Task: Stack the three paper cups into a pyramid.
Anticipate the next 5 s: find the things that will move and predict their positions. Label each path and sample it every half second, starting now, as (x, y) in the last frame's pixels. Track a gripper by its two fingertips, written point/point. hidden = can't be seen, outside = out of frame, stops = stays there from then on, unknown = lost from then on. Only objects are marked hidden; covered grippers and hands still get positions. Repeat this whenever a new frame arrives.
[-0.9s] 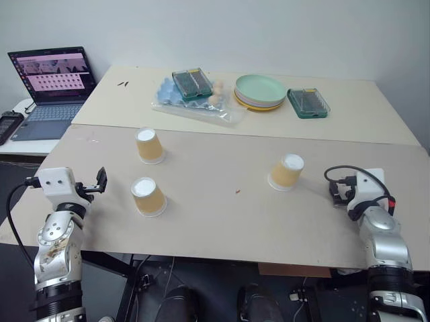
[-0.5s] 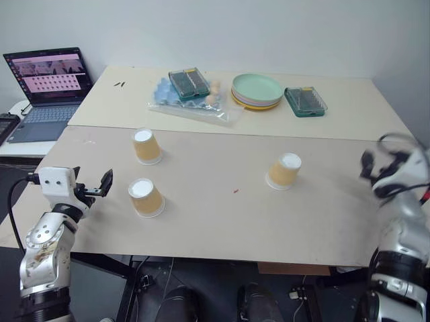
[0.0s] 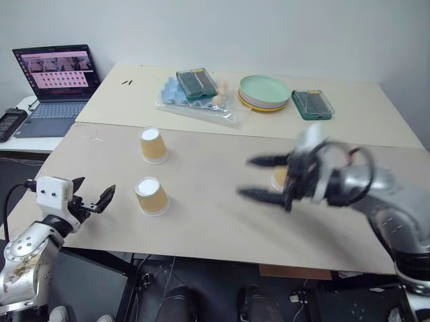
tan paper cup: (150, 197) (150, 197) (173, 193) (196, 190) (215, 190) (218, 191) stops
tan paper cup: (153, 145) (153, 145) (153, 145) (153, 145) (153, 145) (153, 145) (153, 145) (158, 144) (162, 143) (169, 140) (186, 190)
left gripper: (115, 185)/(85, 177) (151, 215)/(137, 191) (180, 205)/(169, 183) (210, 195)/(201, 175) (232, 192)/(226, 172) (219, 186)/(207, 161) (161, 158)/(135, 145) (168, 146)/(145, 137) (177, 138)/(155, 131) (181, 135)/(160, 127) (200, 193)/(184, 172)
right gripper: (236, 192)/(247, 162) (230, 201)/(241, 174) (238, 187)/(252, 161) (247, 173)/(264, 148) (252, 170)/(271, 146) (248, 183)/(265, 160) (251, 183)/(267, 164) (251, 183)/(267, 163) (251, 183)/(267, 163) (250, 183)/(267, 163) (255, 184)/(272, 164)

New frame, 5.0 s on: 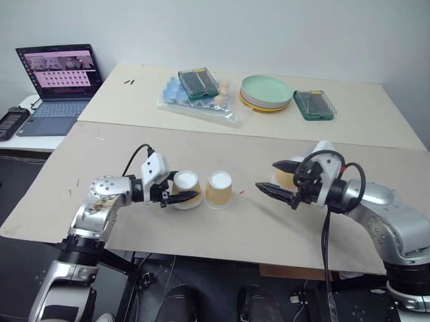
tan paper cup: (218, 191) (228, 190) stops
tan paper cup: (186, 190) (198, 187) stops
tan paper cup: (291, 174) (293, 175) (290, 173) (287, 169) (285, 168) (277, 144) (224, 131) (211, 148) (212, 162) (214, 166) (215, 170)
left gripper: (200, 193)/(184, 172) (209, 195)/(196, 168) (204, 186)/(193, 156) (198, 176)/(187, 144) (199, 174)/(187, 142) (194, 183)/(180, 155) (185, 191)/(171, 164) (184, 193)/(170, 165) (176, 183)/(159, 158) (155, 161)/(130, 143) (118, 137)/(82, 135)
right gripper: (255, 184)/(272, 164) (272, 184)/(289, 165) (280, 180)/(300, 166) (282, 174)/(303, 164) (274, 165)/(295, 155) (265, 139)/(286, 129) (215, 132)/(230, 107) (202, 151)/(214, 124) (218, 154)/(226, 129) (260, 129)/(265, 109) (313, 158)/(334, 148)

